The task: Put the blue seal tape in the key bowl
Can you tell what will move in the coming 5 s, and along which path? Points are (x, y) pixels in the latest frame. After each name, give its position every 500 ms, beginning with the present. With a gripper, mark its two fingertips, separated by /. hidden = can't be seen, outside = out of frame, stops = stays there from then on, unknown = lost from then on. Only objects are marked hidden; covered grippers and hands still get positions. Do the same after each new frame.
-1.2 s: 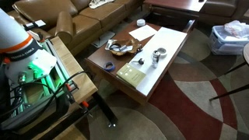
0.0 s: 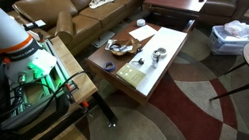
gripper: outside (108, 18)/(103, 13) (109, 23)/(104, 17) (118, 30)/(114, 25) (114, 54)/(112, 49) (109, 61)/(108, 55) (114, 64)/(111, 57) (109, 71)/(107, 64) (109, 69)/(108, 65) (112, 69)/(112, 64) (113, 70)/(112, 65)

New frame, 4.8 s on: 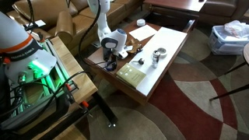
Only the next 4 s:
blue tape roll: (111, 66) (111, 62) (111, 58) (114, 53) (120, 47) (127, 41) (130, 40) (131, 43) (132, 45)
gripper: (113, 70)/(112, 63) (112, 70)/(112, 67) (111, 66)/(110, 65) (113, 53)/(113, 52) (116, 44)/(116, 43) (125, 41)/(125, 40) (128, 45)/(129, 44) (130, 46)/(130, 45) (131, 46)/(132, 43)

